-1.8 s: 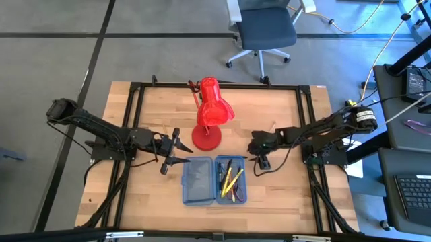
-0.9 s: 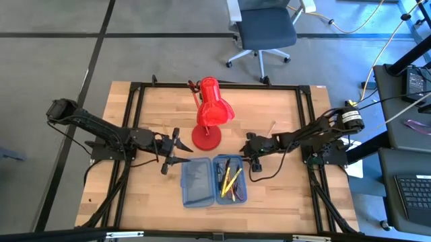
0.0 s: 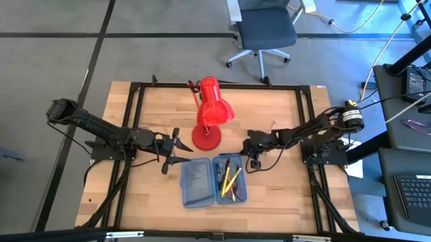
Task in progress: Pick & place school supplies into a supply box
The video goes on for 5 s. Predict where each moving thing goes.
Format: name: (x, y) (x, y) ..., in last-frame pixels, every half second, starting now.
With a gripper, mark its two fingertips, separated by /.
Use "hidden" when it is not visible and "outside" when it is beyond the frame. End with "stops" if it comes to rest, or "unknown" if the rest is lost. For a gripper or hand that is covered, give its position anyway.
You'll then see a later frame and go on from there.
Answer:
black pen: (233, 154) (240, 145) (238, 158) (235, 170) (234, 182) (232, 186) (229, 183) stops
robot's right gripper: (243, 154)/(243, 152) (248, 146)/(248, 145) (247, 155)/(246, 153) (239, 162)/(239, 160) (244, 178)/(243, 177) (238, 179)/(236, 178) (235, 173)/(232, 171) (237, 169)/(234, 165) (251, 144)/(249, 139) (266, 139)/(263, 134) (265, 143)/(263, 138)

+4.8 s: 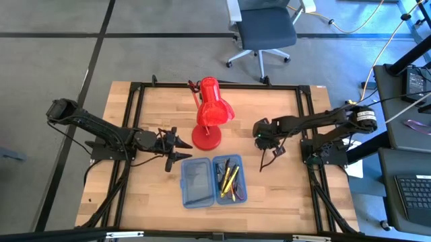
robot's right gripper: (266, 143)/(264, 138) (265, 146)/(262, 141) (265, 147)/(263, 144) (246, 143)/(246, 142) (241, 134)/(241, 134) (242, 127)/(242, 127) (245, 134)/(245, 133) (247, 121)/(247, 120) (247, 131)/(247, 125) (252, 139)/(251, 131) (257, 138)/(256, 131)

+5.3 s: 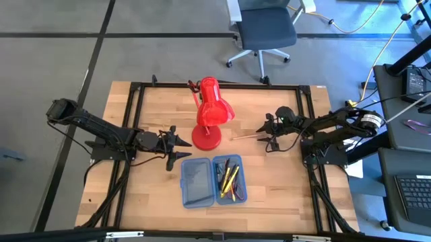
pale pink pencil: (246, 136) (246, 136) (246, 135) (245, 133) (245, 133) (245, 133) (245, 134) (244, 135) (243, 137) (240, 153) (234, 177)
robot's right gripper: (257, 140)/(256, 132) (255, 140)/(254, 133) (255, 137)/(254, 134) (254, 136)/(254, 135) (255, 137)/(255, 136) (254, 136)/(254, 135) (253, 136)/(253, 135) (253, 135)/(253, 134) (251, 139)/(251, 138) (250, 151)/(250, 150) (241, 167)/(239, 167)

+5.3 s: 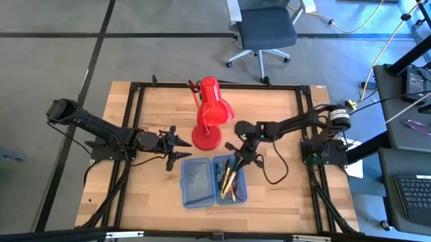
yellow wooden pencil: (167, 137) (167, 137) (167, 137) (167, 137) (167, 137) (167, 138) (170, 141) (176, 146) (178, 151) stops
robot's left gripper: (192, 146)/(192, 154) (191, 147)/(191, 154) (183, 136)/(186, 142) (176, 135)/(180, 139) (174, 145)/(178, 147) (167, 148)/(172, 149) (167, 150)/(170, 152) (167, 157)/(167, 157) (167, 163)/(169, 164) stops

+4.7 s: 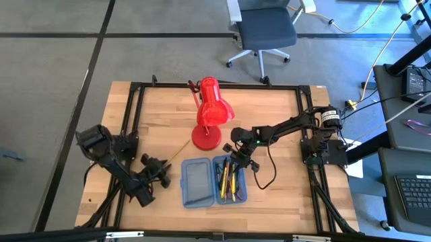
yellow wooden pencil: (178, 153) (180, 153) (180, 153) (179, 155) (183, 157) (206, 165) (230, 175) (240, 176) (234, 184) (230, 175) (228, 172)
robot's left gripper: (168, 162)/(171, 165) (170, 162)/(171, 163) (170, 162)/(170, 163) (168, 162)/(168, 162) (173, 163)/(173, 163) (201, 167)/(201, 167) (221, 182)/(221, 182) (231, 187)/(231, 188) (230, 188)/(230, 188) (224, 183)/(224, 183) (221, 182)/(221, 182)
robot's right gripper: (233, 173)/(230, 170) (233, 173)/(229, 170) (232, 172)/(229, 169) (233, 171)/(229, 169) (244, 170)/(241, 168) (246, 158)/(243, 155) (262, 160)/(259, 156) (270, 169)/(267, 165) (273, 175)/(270, 171) stops

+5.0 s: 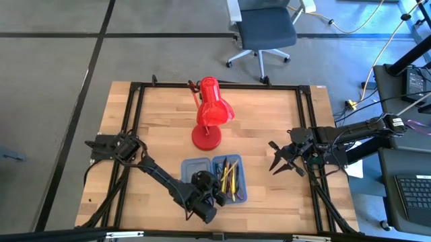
blue plastic supply box: (213, 181) (215, 184) (215, 185) (215, 185) (216, 185) (222, 184) (228, 184) (232, 184) stops
black pen: (229, 181) (231, 184) (231, 184) (231, 184) (232, 184) (238, 184) (243, 184) (247, 184) stops
pale pink pencil: (226, 184) (229, 185) (228, 186) (228, 186) (229, 185) (235, 185) (241, 185) (245, 185) stops
yellow wooden pencil: (228, 172) (229, 177) (230, 177) (229, 180) (230, 180) (236, 180) (242, 180) (246, 179) stops
robot's left gripper: (221, 182)/(221, 182) (222, 185)/(224, 186) (224, 182)/(226, 184) (204, 199)/(205, 200) (188, 198)/(190, 199) (169, 190)/(171, 191) (183, 183)/(185, 184) (199, 179)/(200, 181) (191, 194)/(192, 197) (192, 196)/(196, 204) (189, 198)/(192, 205)
robot's right gripper: (273, 174)/(270, 171) (273, 174)/(270, 171) (273, 174)/(270, 171) (272, 179)/(268, 176) (267, 182)/(264, 178) stops

